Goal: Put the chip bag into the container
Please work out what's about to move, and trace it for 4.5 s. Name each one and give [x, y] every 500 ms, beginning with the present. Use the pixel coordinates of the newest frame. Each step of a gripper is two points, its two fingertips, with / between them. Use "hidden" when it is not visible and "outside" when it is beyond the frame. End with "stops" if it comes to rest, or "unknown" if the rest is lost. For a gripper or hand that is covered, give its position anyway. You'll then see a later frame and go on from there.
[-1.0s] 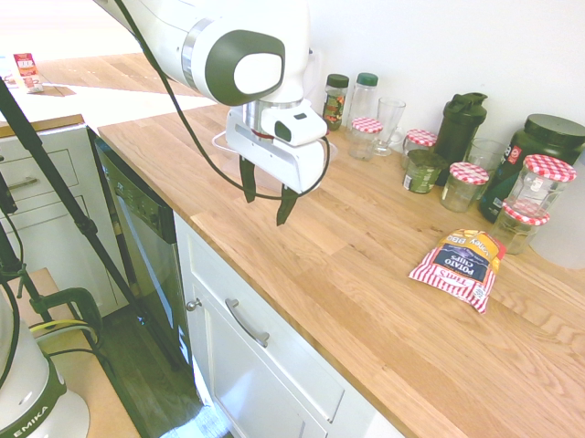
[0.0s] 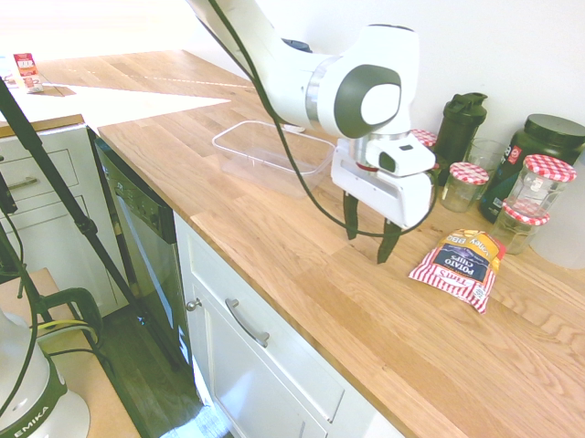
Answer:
striped potato chip bag: [461, 266] [461, 266] [462, 266] [461, 265] [459, 260] [451, 244] [389, 165] [298, 107] [292, 131] [289, 143]
gripper: [380, 258]/[352, 235] [441, 271]/[408, 250] [454, 276]/[420, 257] [448, 274]/[418, 256] [439, 271]/[421, 260] [430, 255]/[423, 251] [362, 148]/[362, 148] [284, 109]/[283, 109] [277, 137]/[277, 137] [271, 165]/[271, 165]

